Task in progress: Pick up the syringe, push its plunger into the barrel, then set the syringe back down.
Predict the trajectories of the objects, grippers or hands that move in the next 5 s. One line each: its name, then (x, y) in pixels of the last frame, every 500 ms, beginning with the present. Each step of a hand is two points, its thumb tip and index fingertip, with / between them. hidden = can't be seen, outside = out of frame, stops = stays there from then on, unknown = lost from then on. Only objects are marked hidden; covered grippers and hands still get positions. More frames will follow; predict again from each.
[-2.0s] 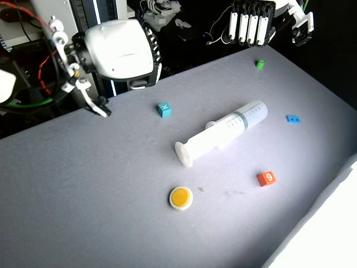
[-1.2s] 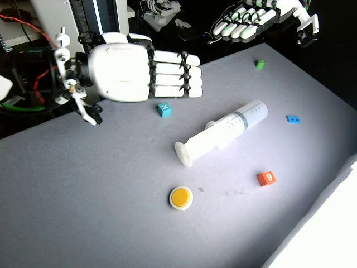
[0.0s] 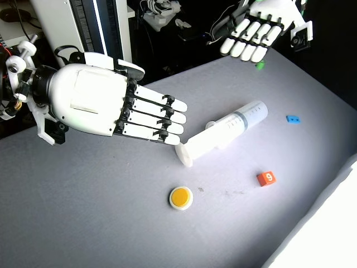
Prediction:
large translucent plastic syringe: (223, 132) (223, 132) (223, 132) (223, 132) (223, 132) (223, 132) (223, 132) (223, 132) (222, 131) (219, 129) (215, 127)
left robot hand: (144, 73)/(187, 108) (144, 97)/(180, 137) (149, 102)/(182, 145) (150, 96)/(182, 145) (154, 90)/(186, 142) (151, 84)/(183, 132) (153, 84)/(183, 136) (159, 64)/(187, 127) (154, 47)/(183, 116) (142, 52)/(168, 124) (128, 37)/(157, 112)
right robot hand: (213, 37)/(222, 52) (225, 61)/(253, 85) (224, 70)/(257, 102) (224, 77)/(258, 108) (216, 84)/(247, 119) (221, 96)/(251, 131) (217, 100)/(247, 135) (215, 104)/(244, 138) (215, 109)/(242, 144) (220, 110)/(238, 144) (220, 110)/(233, 138)

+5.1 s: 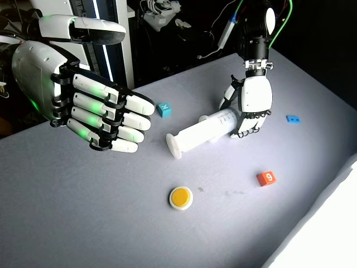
large translucent plastic syringe: (214, 127) (217, 123) (232, 116) (240, 107) (246, 102) (247, 99) (249, 98) (256, 96) (261, 95) (265, 93) (270, 92)
left robot hand: (126, 33)/(155, 109) (128, 36)/(156, 110) (141, 52)/(157, 132) (153, 51)/(169, 136) (174, 45)/(194, 131) (205, 51)/(227, 130) (210, 44)/(234, 123) (225, 45)/(248, 120) (235, 48)/(257, 117) (242, 49)/(265, 111) (250, 49)/(274, 107)
right robot hand: (220, 109)/(231, 137) (221, 106)/(232, 133) (234, 99)/(249, 125) (245, 91)/(262, 119) (254, 83)/(275, 115) (255, 80)/(277, 114) (256, 79)/(278, 113) (258, 80)/(282, 113) stops

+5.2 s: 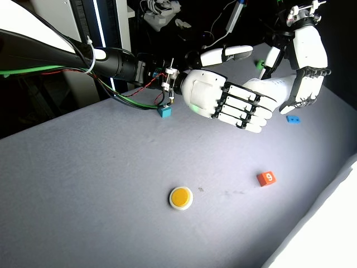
large translucent plastic syringe: (272, 91) (268, 92) (265, 93) (257, 99) (250, 104) (242, 110) (235, 116) (231, 120) (231, 121) stops
left robot hand: (253, 49)/(277, 105) (244, 44)/(274, 100) (224, 17)/(263, 83) (194, 40)/(226, 108) (180, 59)/(209, 116) (167, 76)/(194, 125) (164, 79)/(191, 126) (164, 80)/(191, 127) (165, 80)/(192, 125) (165, 78)/(193, 124) (164, 80)/(182, 119)
right robot hand: (259, 81)/(281, 113) (257, 79)/(276, 114) (257, 77)/(276, 114) (251, 85)/(265, 118) (243, 92)/(257, 121) (234, 99)/(248, 125) (229, 105)/(240, 130) (225, 108)/(236, 134) (225, 109)/(238, 135) (227, 111)/(246, 136) (224, 83)/(246, 106)

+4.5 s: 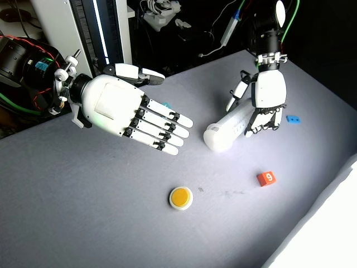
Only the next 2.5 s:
left robot hand: (165, 78)/(193, 124) (164, 80)/(182, 119) (163, 82)/(171, 114) (161, 93)/(152, 105) stops
right robot hand: (227, 111)/(246, 136) (224, 83)/(246, 106) (220, 55)/(245, 75) (234, 50)/(249, 46) (230, 39)/(242, 34) (226, 32)/(237, 25)

